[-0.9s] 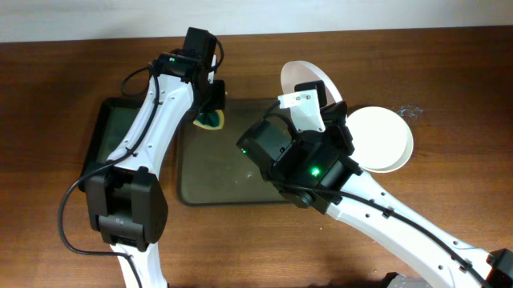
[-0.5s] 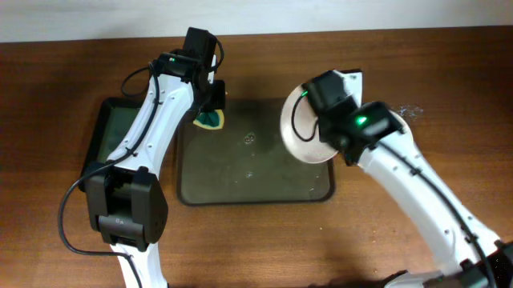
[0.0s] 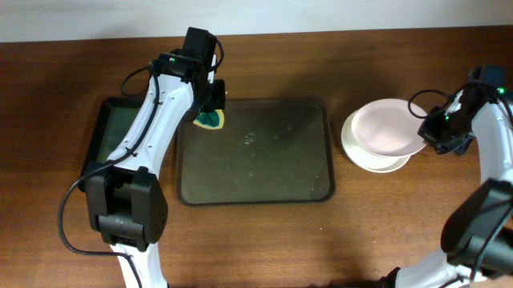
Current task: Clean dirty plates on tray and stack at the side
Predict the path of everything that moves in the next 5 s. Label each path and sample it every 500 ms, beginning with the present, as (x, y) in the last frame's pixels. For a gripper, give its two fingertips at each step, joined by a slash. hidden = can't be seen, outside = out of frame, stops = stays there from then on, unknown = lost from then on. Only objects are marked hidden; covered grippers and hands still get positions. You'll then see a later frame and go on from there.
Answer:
white plate: (390, 127) (378, 134) stops
green and yellow sponge: (209, 114) (164, 114) (151, 125) (138, 136) (132, 141) (132, 141) (132, 141) (132, 139) (133, 137) stops
robot's left gripper: (210, 104)/(210, 104) (170, 104)/(170, 104) (126, 132)/(126, 132) (111, 139)/(147, 137) (111, 139)/(147, 137) (111, 139)/(147, 137) (111, 139)/(147, 137) (110, 138)/(147, 136) (21, 138)/(94, 132) (117, 177)/(164, 179) (121, 181)/(167, 184)
robot's right gripper: (425, 141)/(425, 141) (383, 135)/(400, 144) (333, 120)/(360, 125) (322, 122)/(363, 121) (351, 133)/(400, 129) (370, 152)/(419, 146) (353, 177)/(395, 171) stops

